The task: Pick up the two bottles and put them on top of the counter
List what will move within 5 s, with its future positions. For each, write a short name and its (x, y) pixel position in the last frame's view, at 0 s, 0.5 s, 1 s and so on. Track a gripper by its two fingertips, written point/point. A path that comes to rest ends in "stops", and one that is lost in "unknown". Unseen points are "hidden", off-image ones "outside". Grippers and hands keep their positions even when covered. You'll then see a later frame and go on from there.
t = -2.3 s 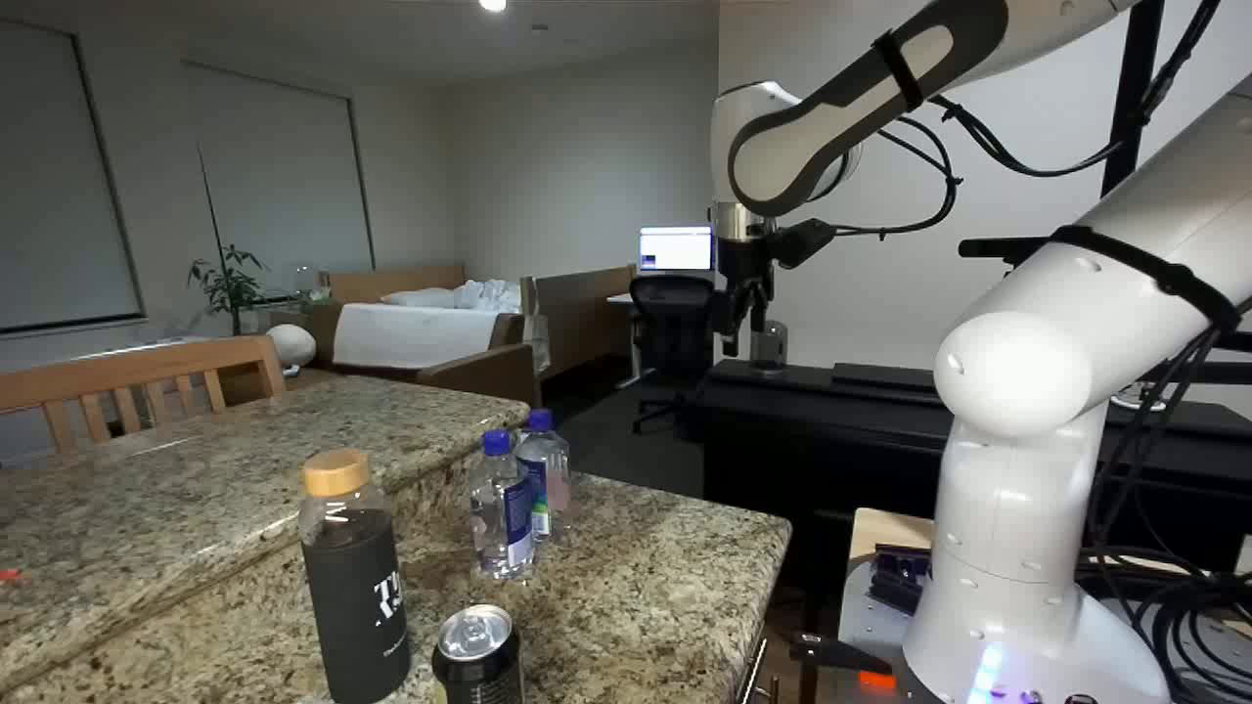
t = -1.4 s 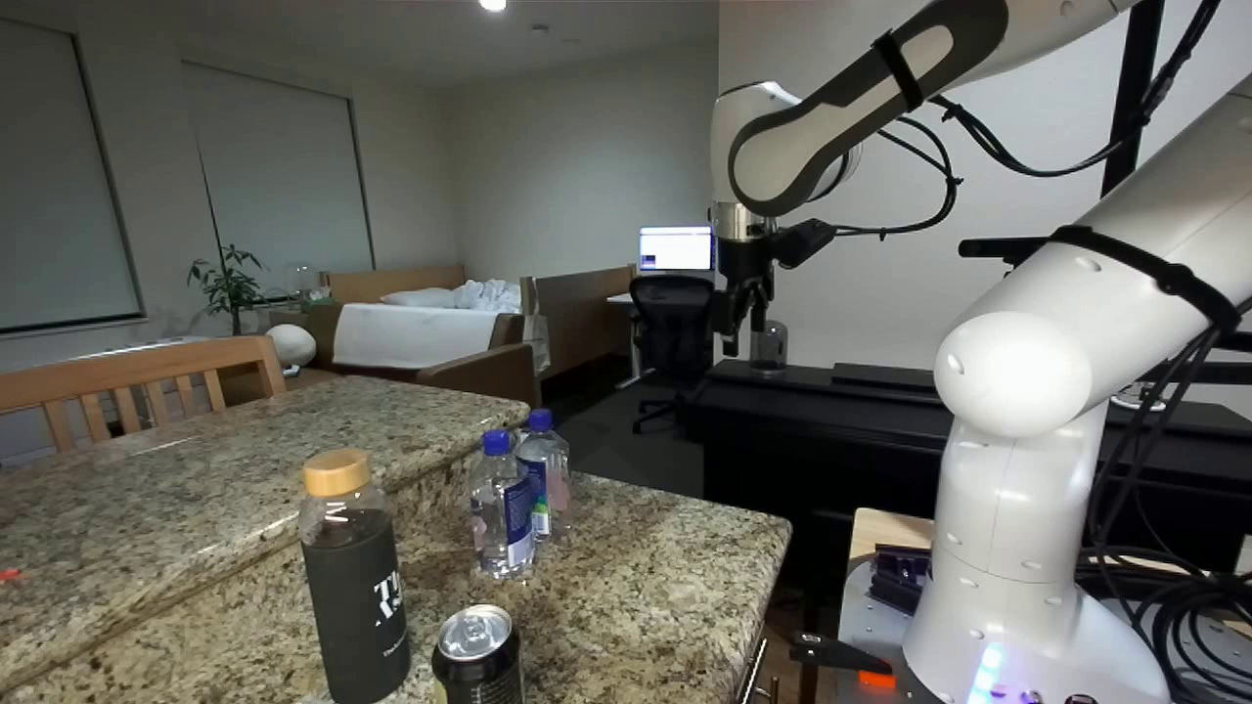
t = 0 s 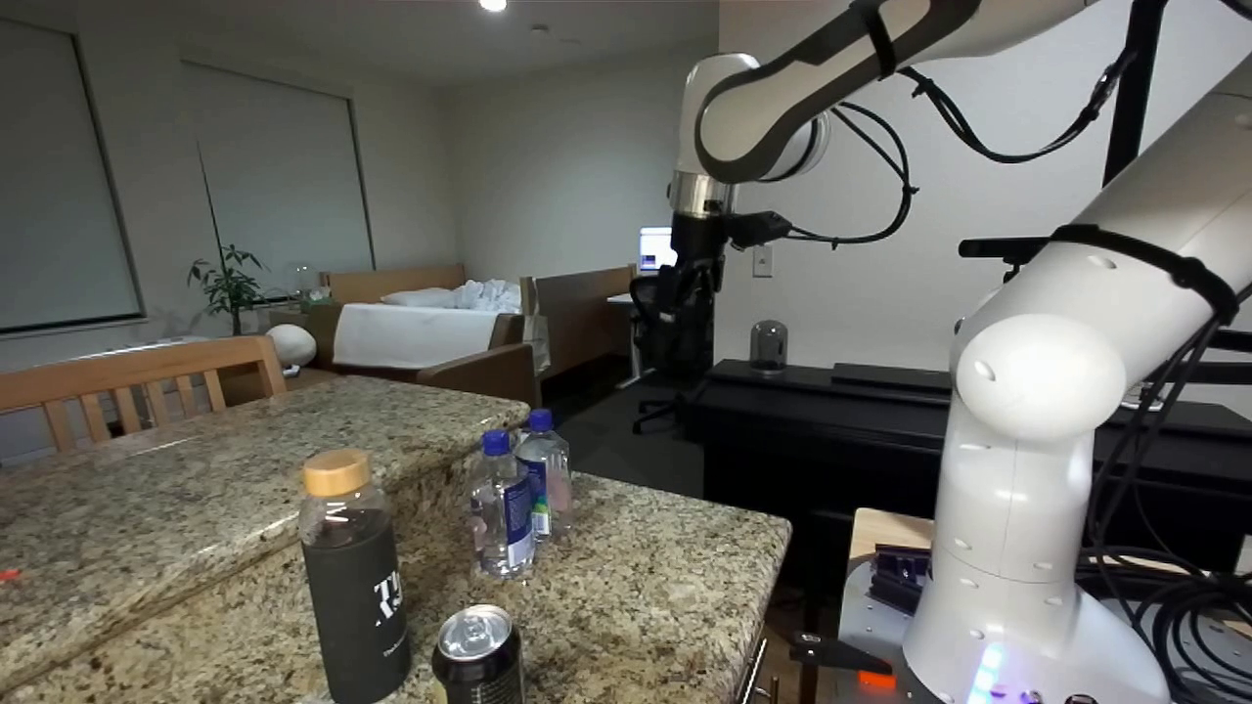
clear water bottle with blue cap: (544, 477) (544, 477) (544, 477) (544, 477) (544, 477) (544, 477) (544, 477) (545, 477) (543, 477) (539, 476) (525, 456)
gripper: (702, 323)/(672, 338) (634, 343)/(604, 352) (627, 349)/(597, 357) (589, 346)/(559, 353) (559, 372)/(529, 381) (546, 406)/(513, 422) (547, 419)/(509, 442) (555, 425)/(518, 447) (547, 439)/(523, 454) (541, 443)/(521, 456) (528, 425)/(508, 436)

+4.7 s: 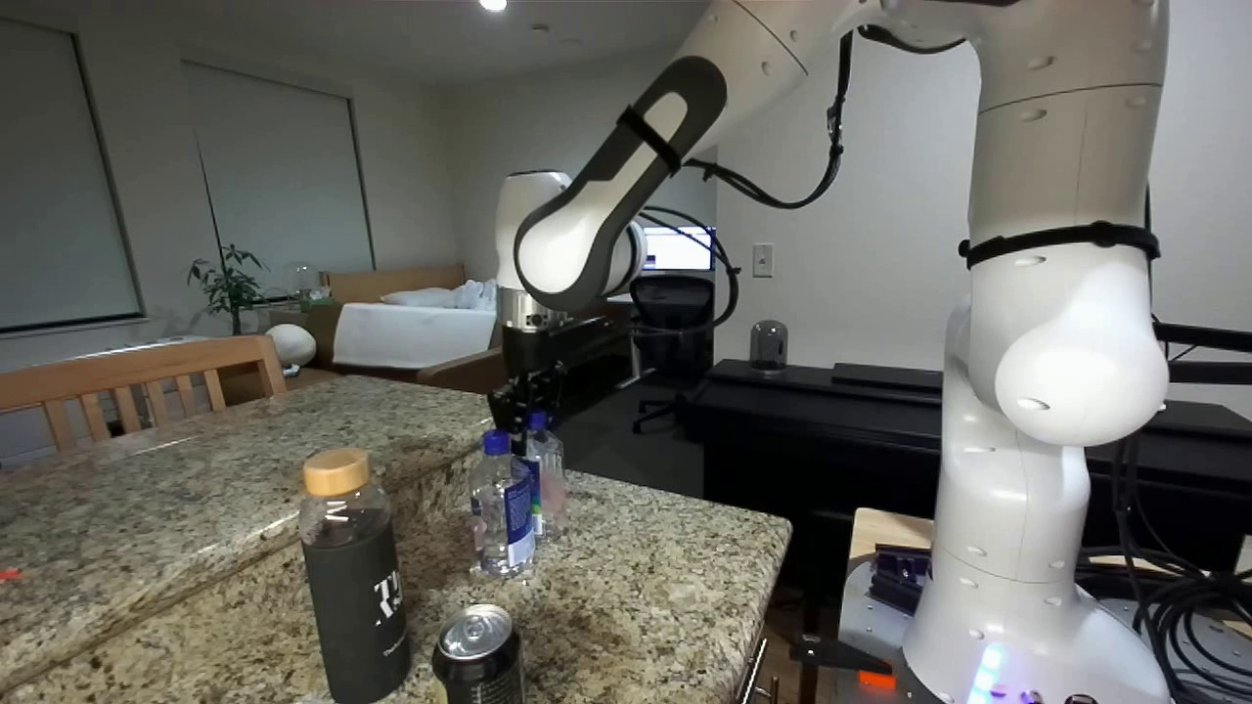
clear water bottle with blue cap: (538, 475) (518, 446) (477, 396) (432, 365) (411, 374) (400, 377) stops
gripper: (540, 442)/(520, 454) (521, 411)/(501, 422) (485, 364)/(463, 371) (443, 329)/(418, 333) (418, 346)/(393, 351) (406, 347)/(383, 353) (397, 343)/(374, 350) (395, 347)/(371, 355) (401, 336)/(356, 350) (396, 331)/(346, 341) (400, 290)/(345, 294)

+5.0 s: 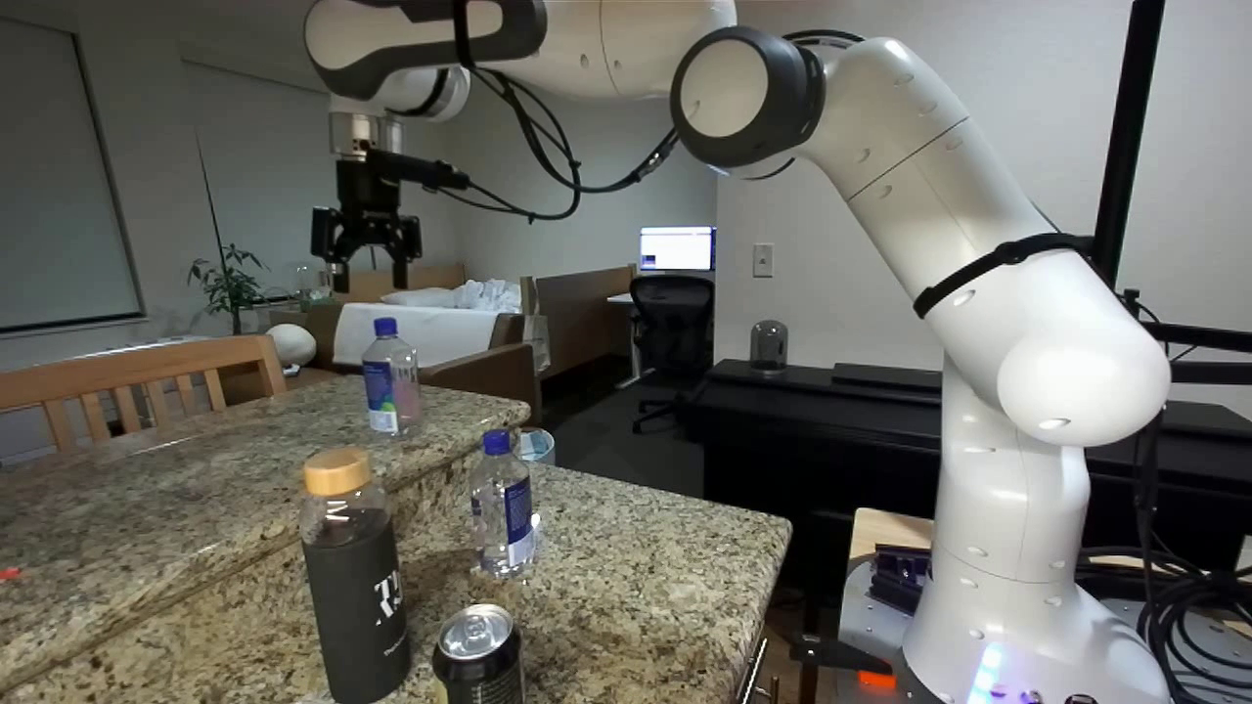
gripper: (400, 290)/(345, 294) (432, 267)/(377, 269) (468, 289)/(419, 291) (506, 357)/(467, 367) (528, 436)/(491, 455) (509, 450)/(473, 475) (504, 455)/(472, 479) (505, 457)/(488, 471) (509, 456)/(495, 469) (504, 453)/(492, 463) (499, 452)/(486, 462)

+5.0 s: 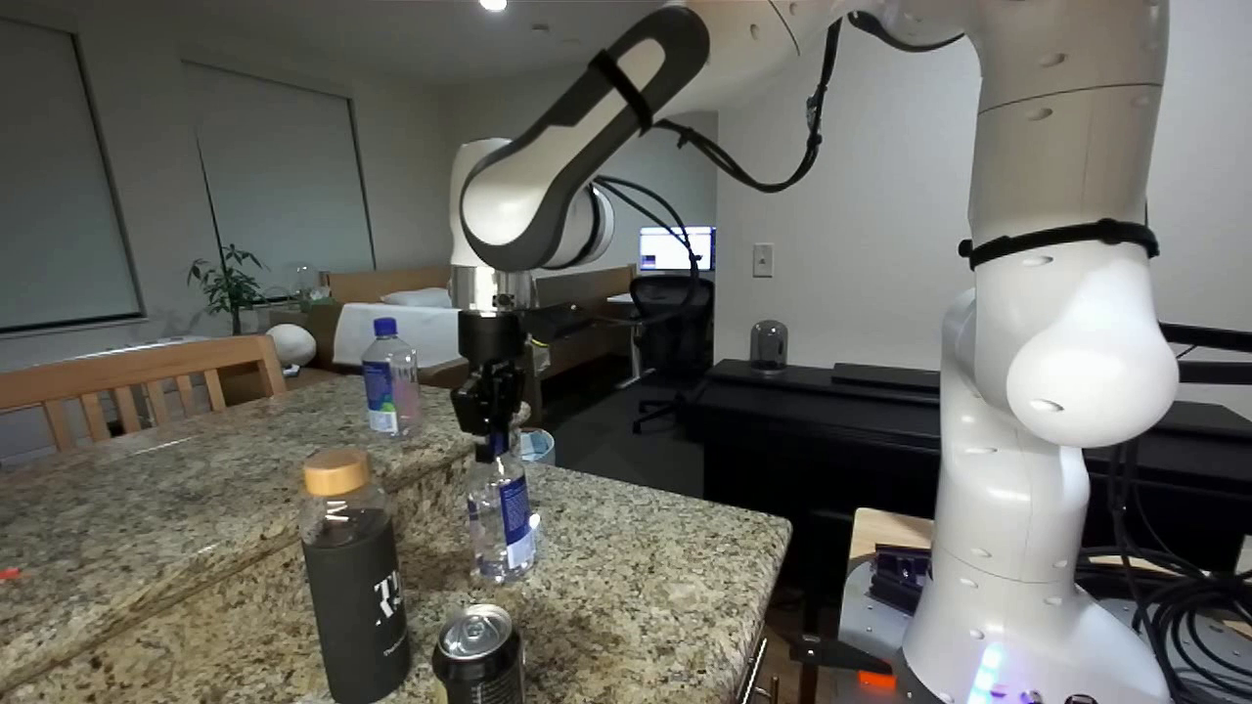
clear water bottle with blue cap: (499, 512) (460, 502) (392, 478) (323, 422) (319, 389) (319, 378) (328, 391) stops
gripper: (499, 452)/(486, 462) (464, 441)/(448, 448) (391, 414)/(371, 421) (323, 368)/(298, 376) (321, 333)/(296, 341) (322, 322)/(298, 328) (334, 341)/(311, 346) (330, 348)/(306, 353) (328, 336)/(295, 342) (335, 314)/(271, 322) (337, 301)/(268, 308)

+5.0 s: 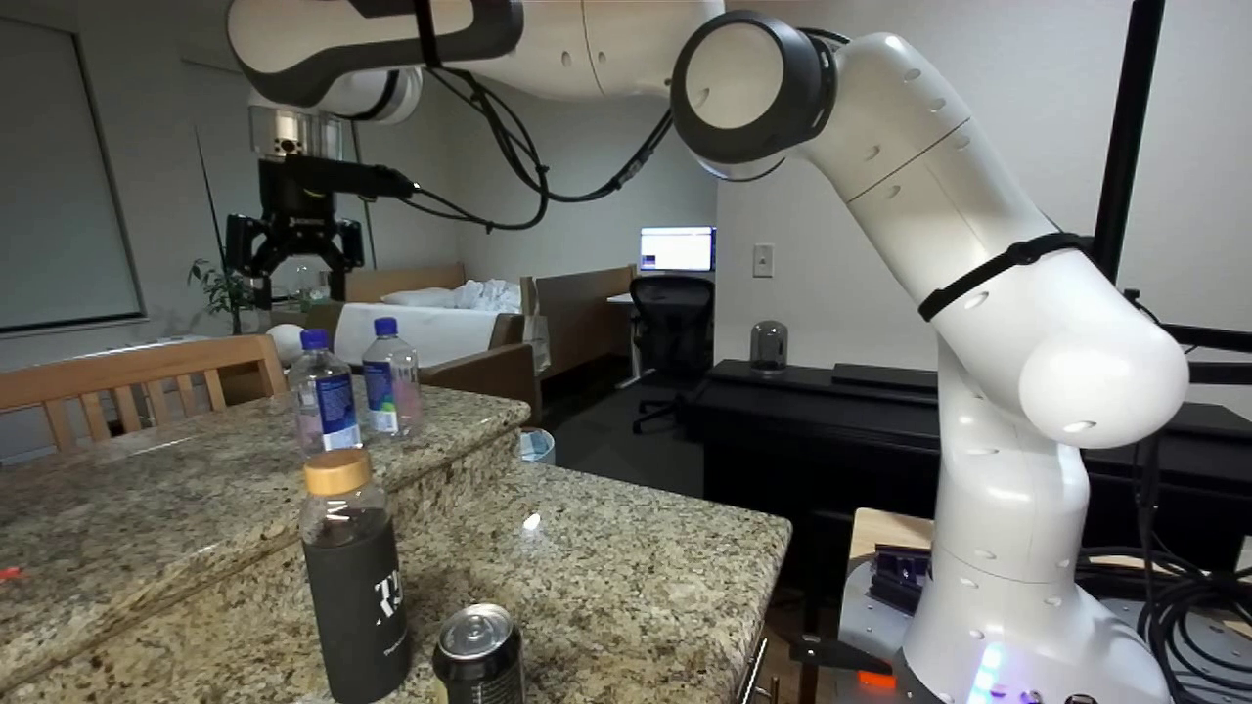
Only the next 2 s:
gripper: (337, 301)/(268, 308) (342, 284)/(269, 290) (402, 295)/(336, 305) (480, 343)/(424, 363) (545, 409)/(494, 434)

